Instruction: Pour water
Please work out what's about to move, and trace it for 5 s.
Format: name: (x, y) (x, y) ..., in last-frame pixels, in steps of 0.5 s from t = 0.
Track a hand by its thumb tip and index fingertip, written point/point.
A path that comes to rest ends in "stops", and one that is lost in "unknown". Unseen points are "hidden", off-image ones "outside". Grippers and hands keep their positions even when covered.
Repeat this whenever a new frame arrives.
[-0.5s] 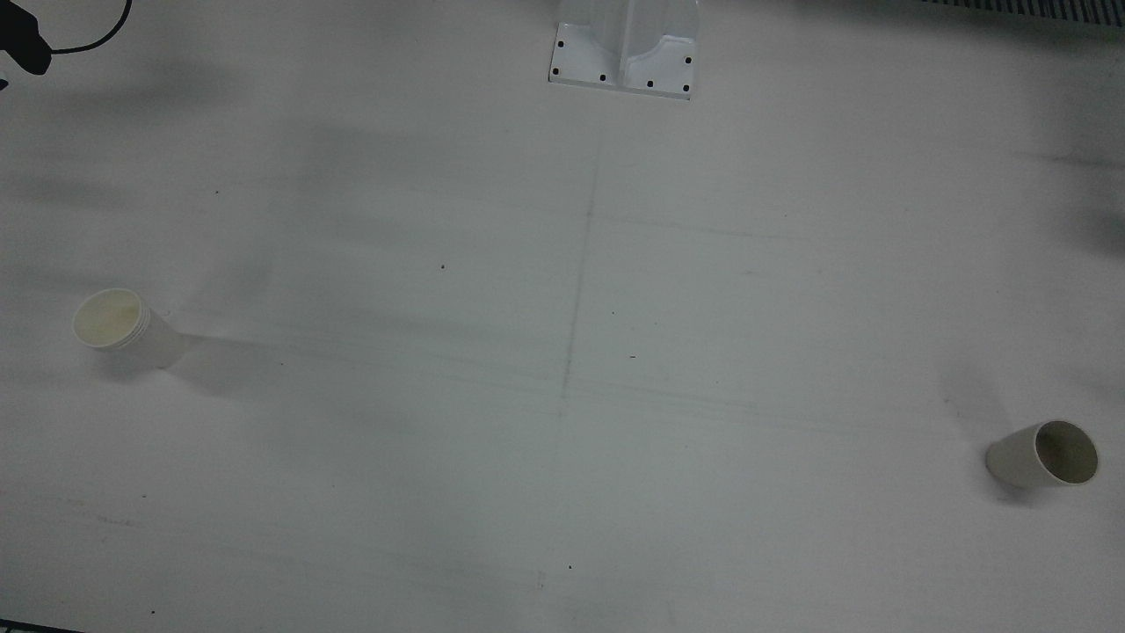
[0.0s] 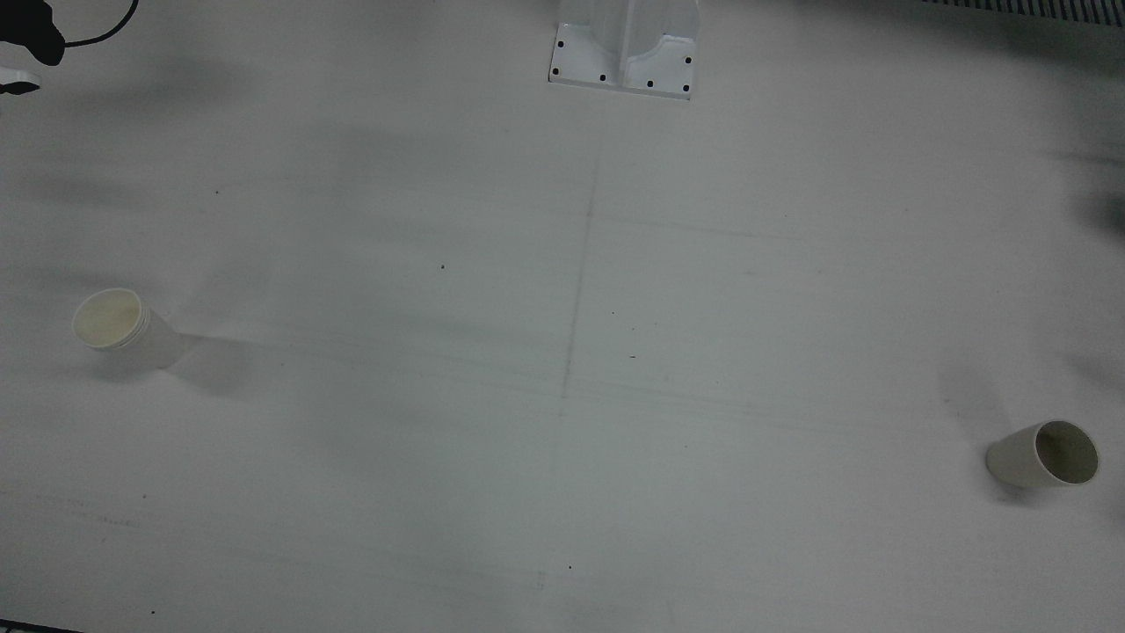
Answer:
left robot hand: (40, 86)/(0, 120) (42, 88)/(0, 120) (44, 90)/(0, 120) (45, 91)/(0, 121) (41, 88)/(0, 124) (39, 86)/(0, 127) outside outside (151, 269)/(111, 368) (164, 288)/(133, 348) (174, 300)/(149, 325)
right robot hand: outside outside outside (1017, 394)/(1066, 545) (1001, 400)/(1024, 503) (995, 415)/(1007, 481) (1002, 439)/(1021, 488) (1002, 432)/(1023, 481) (1002, 426)/(1025, 473) (1007, 423)/(1029, 470) (993, 414)/(1012, 460)

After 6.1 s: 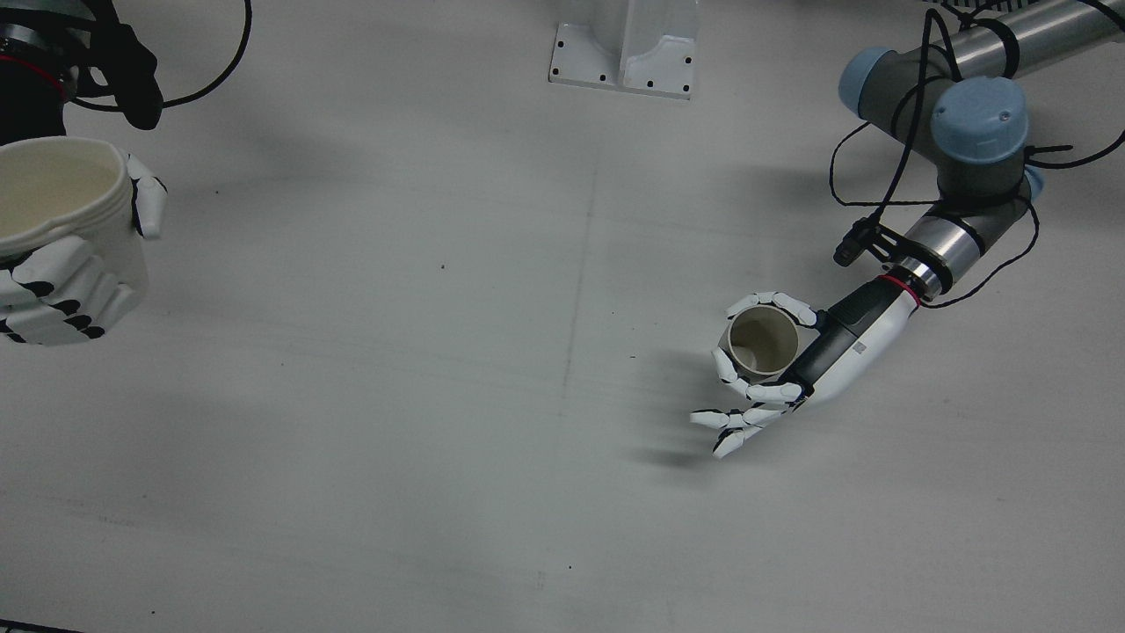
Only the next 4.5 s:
white paper cup: (67, 223) (271, 127) (399, 141) (481, 221) (346, 232) (176, 236) (103, 287) (55, 324) (51, 334) (47, 344)
grey-beige cup: (761, 343) (688, 313) (646, 295) (622, 284) (704, 319) (825, 362) (1000, 389) (1114, 407) (1119, 410) (1123, 412)
left robot hand: (151, 236)/(91, 248) (345, 179)/(332, 155) (470, 182)/(471, 174) (552, 221)/(550, 261) (411, 239)/(393, 267) (234, 257)/(200, 262) (162, 295)/(122, 308) (113, 319)/(69, 350) (106, 316)/(60, 383) (98, 313)/(51, 417)
right robot hand: (728, 315)/(717, 352) (663, 280)/(643, 321) (632, 255)/(598, 301) (621, 236)/(572, 288) (688, 279)/(658, 324) (792, 333)/(788, 370) (966, 364)/(980, 402) (1082, 384)/(1106, 422) (1090, 384)/(1111, 424) (1097, 385)/(1116, 425)

